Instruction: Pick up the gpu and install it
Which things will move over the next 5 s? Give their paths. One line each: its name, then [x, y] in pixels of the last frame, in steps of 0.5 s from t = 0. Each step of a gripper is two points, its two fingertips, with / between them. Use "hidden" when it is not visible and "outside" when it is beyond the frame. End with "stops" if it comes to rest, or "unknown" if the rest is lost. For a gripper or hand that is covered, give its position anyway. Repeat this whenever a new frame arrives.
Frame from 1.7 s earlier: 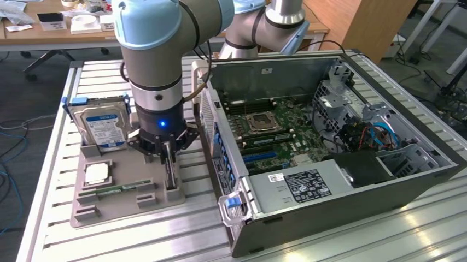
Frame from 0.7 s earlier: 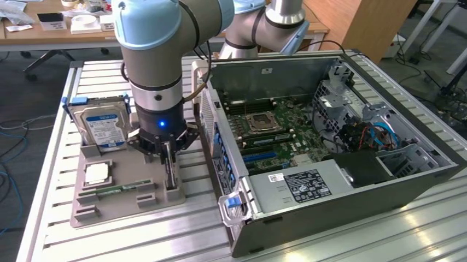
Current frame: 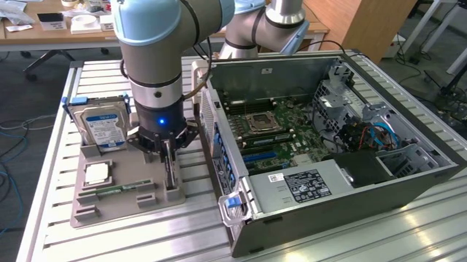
graphics card: [169, 163] [169, 159] [168, 155] [167, 151] [167, 150] [167, 149] [167, 147] [166, 145] [166, 140] [165, 134] [164, 129]
gripper: [172, 158]/[164, 159] [171, 154]/[163, 155] [171, 150]/[162, 151] [170, 146]/[162, 147] [170, 143]/[161, 144] [170, 143]/[161, 144] [170, 143]/[161, 144] [169, 139]/[160, 141] [169, 135]/[159, 136] [168, 129]/[159, 130] [167, 123]/[158, 125]

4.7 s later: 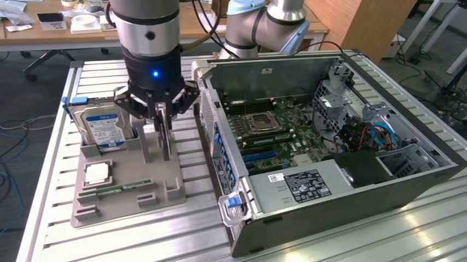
graphics card: [164, 132] [163, 127] [163, 123] [162, 120] [162, 118] [162, 118] [162, 117] [161, 115] stops
gripper: [168, 126]/[158, 128] [167, 122]/[157, 123] [167, 117]/[157, 118] [166, 114]/[156, 115] [166, 114]/[156, 115] [166, 114]/[156, 115] [166, 113]/[156, 114] [166, 110]/[156, 112] stops

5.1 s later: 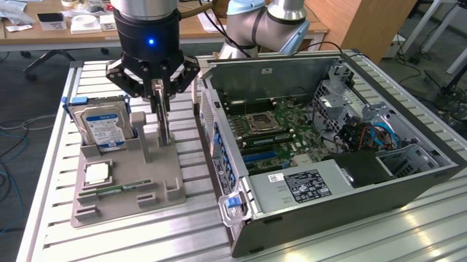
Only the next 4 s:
graphics card: [161, 112] [161, 111] [161, 108] [160, 104] [160, 101] [159, 97] [158, 92] [158, 88] [157, 84]
gripper: [165, 108]/[155, 109] [165, 107]/[155, 108] [165, 104]/[155, 105] [165, 102]/[154, 103] [164, 98]/[153, 99] [164, 94]/[153, 95] [163, 90]/[152, 90] [162, 85]/[151, 86] [162, 84]/[151, 84]

